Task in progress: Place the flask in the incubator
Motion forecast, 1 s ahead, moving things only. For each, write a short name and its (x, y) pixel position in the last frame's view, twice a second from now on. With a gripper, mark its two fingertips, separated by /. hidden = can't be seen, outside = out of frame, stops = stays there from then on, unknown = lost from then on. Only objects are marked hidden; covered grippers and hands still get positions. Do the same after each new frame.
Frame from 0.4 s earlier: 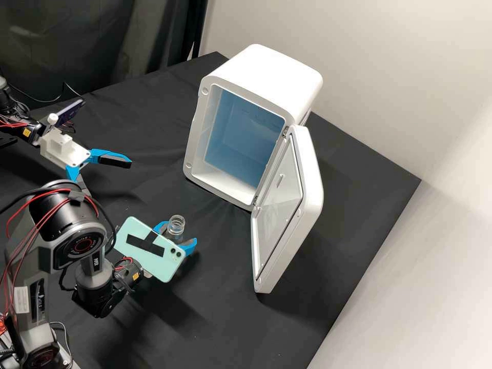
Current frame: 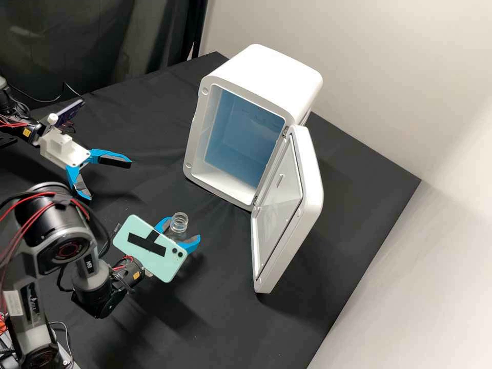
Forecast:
clear glass flask: (178, 228) (201, 218) (199, 211)
right gripper: (171, 218)/(200, 236) (202, 199)/(226, 222) (201, 191)/(225, 214)

